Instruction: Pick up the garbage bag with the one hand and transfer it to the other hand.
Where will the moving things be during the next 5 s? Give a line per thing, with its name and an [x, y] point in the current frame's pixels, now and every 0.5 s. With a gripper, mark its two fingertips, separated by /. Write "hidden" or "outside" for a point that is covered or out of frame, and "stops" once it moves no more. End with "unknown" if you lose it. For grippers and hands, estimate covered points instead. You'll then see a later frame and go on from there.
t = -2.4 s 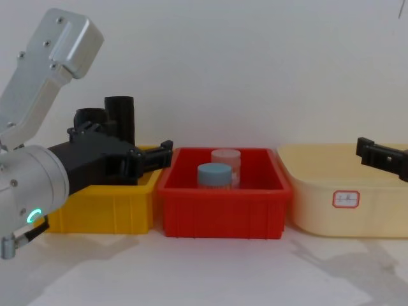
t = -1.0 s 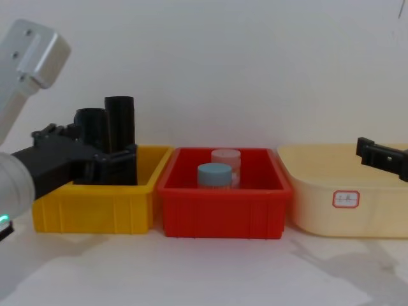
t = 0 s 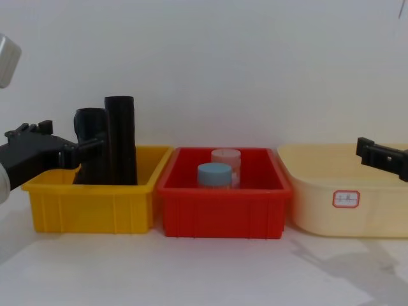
black garbage bag roll: [92, 164] [92, 164] [92, 164] [92, 164] [98, 163] [103, 131] [121, 74] [163, 39] [219, 40] [264, 66] [268, 75]
robot's left gripper: [52, 123]/[103, 136] [60, 123]/[108, 134] [64, 121]/[110, 130] [71, 120]/[116, 129] [96, 122]/[123, 127] [101, 91]/[123, 96] [115, 26]/[136, 31] outside outside [275, 11]/[295, 13] [287, 31]/[307, 34]

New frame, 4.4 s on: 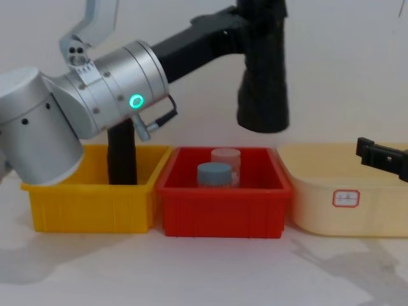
black garbage bag roll: [263, 64] [267, 73] [271, 82] [272, 86] [271, 86] [271, 86] [266, 86] [263, 87] [263, 88] [268, 86] [273, 82]
robot's left gripper: [265, 3]/[285, 5] [289, 29]/[309, 32] [277, 34]/[297, 37] [272, 35]/[292, 38] stops
robot's right gripper: [358, 146]/outside [358, 146]/outside [358, 146]/outside [333, 135]/[389, 121] [286, 120]/[339, 100] [270, 106]/[320, 86] [244, 108]/[292, 87] [225, 120]/[269, 97] [230, 123]/[273, 101] [241, 120]/[270, 108] [246, 117]/[269, 108]

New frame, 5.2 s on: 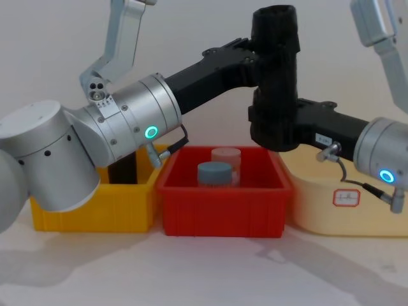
black garbage bag roll: [275, 79] [318, 69] [377, 68] hidden hidden hidden hidden hidden hidden hidden hidden
robot's left gripper: [268, 34]/[295, 38] [259, 33]/[304, 41] [259, 33]/[304, 41] [259, 33]/[304, 41] [259, 33]/[304, 41] [257, 33]/[302, 41] [214, 17]/[259, 26] outside outside outside outside
robot's right gripper: [250, 112]/[273, 103] [288, 98]/[311, 91] [349, 96]/[372, 89] outside outside outside [360, 47]/[405, 20] [309, 63]/[350, 38] [274, 81]/[312, 62] [224, 113]/[260, 98] [194, 127]/[231, 114]

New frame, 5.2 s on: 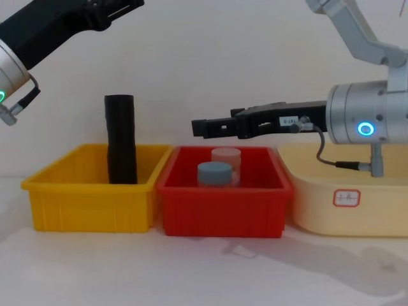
toothpick jar with blue lid: [214, 193] [214, 193] [214, 193] [214, 193] [214, 193] [214, 193] [215, 188] [217, 155] [240, 104] [300, 99] [368, 136]
robot's right gripper: [193, 129]/[229, 116] [194, 142]/[229, 126] [198, 159]/[232, 140] [199, 160]/[233, 143] [192, 164]/[225, 148] [190, 174]/[224, 159] [196, 175]/[220, 164] [194, 138]/[216, 130] [220, 72]/[244, 66] [285, 69]/[310, 62] [350, 116]/[378, 109]

